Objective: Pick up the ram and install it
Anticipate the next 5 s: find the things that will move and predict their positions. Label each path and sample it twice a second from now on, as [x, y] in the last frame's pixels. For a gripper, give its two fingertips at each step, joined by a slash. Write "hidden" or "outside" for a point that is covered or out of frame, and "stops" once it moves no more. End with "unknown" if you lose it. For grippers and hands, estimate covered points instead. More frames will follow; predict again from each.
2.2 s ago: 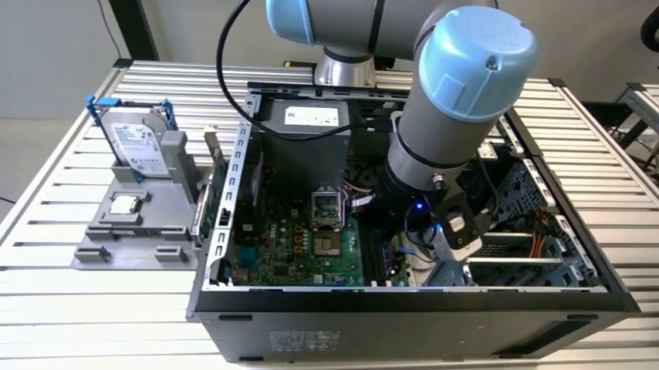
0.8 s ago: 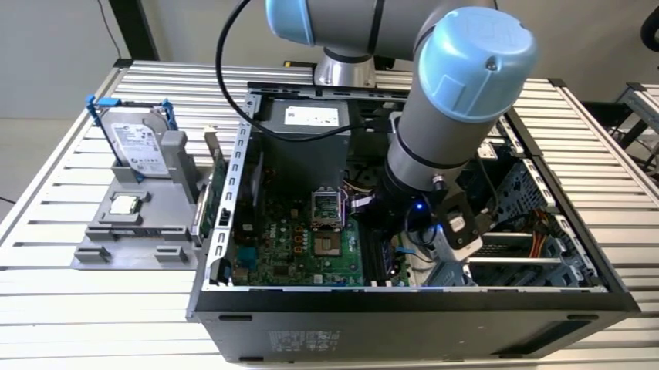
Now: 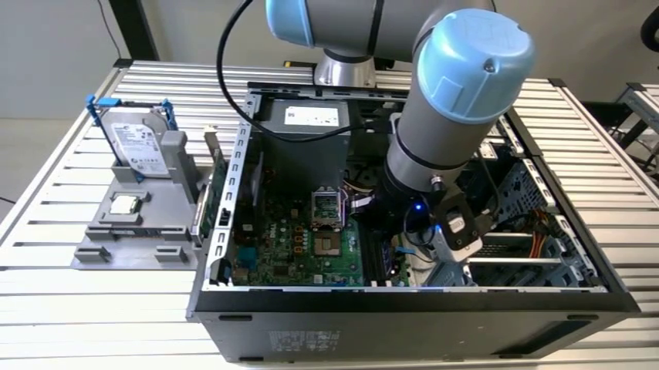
gripper: [384, 238]/[384, 238] [384, 238]/[384, 238] [395, 237]/[375, 236] [415, 233]/[358, 231] [420, 224]/[361, 222] [422, 218]/[362, 215] [423, 218]/[362, 215] [390, 221]/[390, 221] [390, 220]/[390, 220] [390, 216]/[390, 216] [391, 211]/[391, 211]

